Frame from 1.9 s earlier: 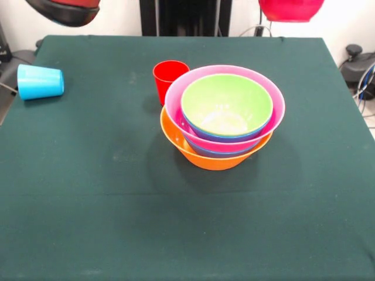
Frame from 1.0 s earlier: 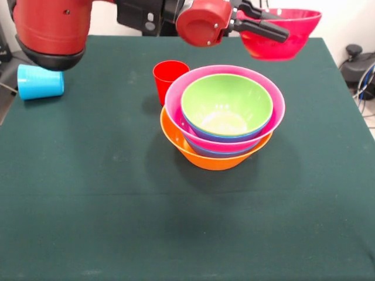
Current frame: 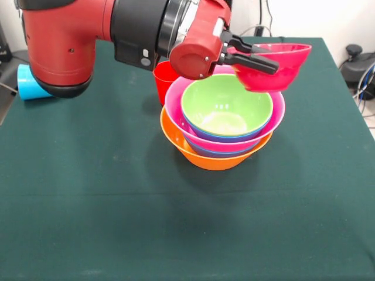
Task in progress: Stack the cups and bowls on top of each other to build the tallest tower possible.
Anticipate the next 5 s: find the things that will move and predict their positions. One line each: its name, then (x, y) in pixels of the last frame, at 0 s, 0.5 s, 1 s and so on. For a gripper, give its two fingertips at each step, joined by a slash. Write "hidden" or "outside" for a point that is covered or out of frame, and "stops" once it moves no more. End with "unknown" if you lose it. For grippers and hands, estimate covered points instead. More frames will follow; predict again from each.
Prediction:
small red bowl: (268, 66) (258, 85) (238, 102) (226, 113) (226, 113) (228, 114) (227, 115) stops
gripper: (278, 55)/(278, 55) (267, 78)/(267, 78) (244, 100)/(244, 100) (232, 107)/(231, 113) (235, 102)/(232, 124) (233, 100)/(229, 122) (208, 30)/(204, 45) outside outside (353, 8)/(342, 14) (285, 27)/(270, 31)

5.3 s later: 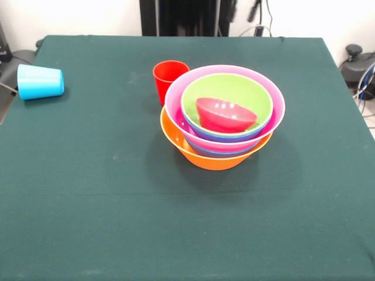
gripper: (254, 23)/(239, 23) (205, 14)/(190, 10) (178, 16)/(163, 11) (169, 28)/(152, 26) (170, 46)/(154, 47) (174, 63)/(158, 65) (176, 77)/(160, 81) (177, 83)/(161, 88) (177, 73)/(161, 77) (184, 33)/(166, 35) (165, 18)/(146, 18)

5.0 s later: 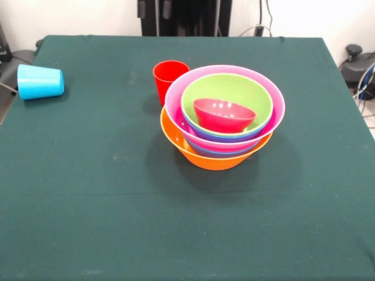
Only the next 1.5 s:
gripper: (166, 18)/(147, 18) (149, 20)/(129, 21) (156, 26)/(137, 28) (165, 13)/(146, 14)

